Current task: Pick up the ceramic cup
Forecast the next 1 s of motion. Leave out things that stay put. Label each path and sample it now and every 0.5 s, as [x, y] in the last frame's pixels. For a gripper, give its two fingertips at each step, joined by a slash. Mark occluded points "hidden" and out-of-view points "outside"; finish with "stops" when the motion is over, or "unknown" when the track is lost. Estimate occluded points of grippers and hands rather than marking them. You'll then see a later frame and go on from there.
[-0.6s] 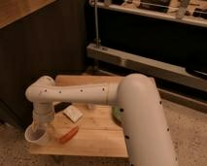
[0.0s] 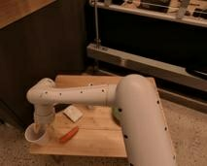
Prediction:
white cup: [37, 135] [37, 132] [37, 131]
robot's right gripper: [54, 132]/[36, 131] [50, 132]/[41, 132] [47, 130]/[44, 129]

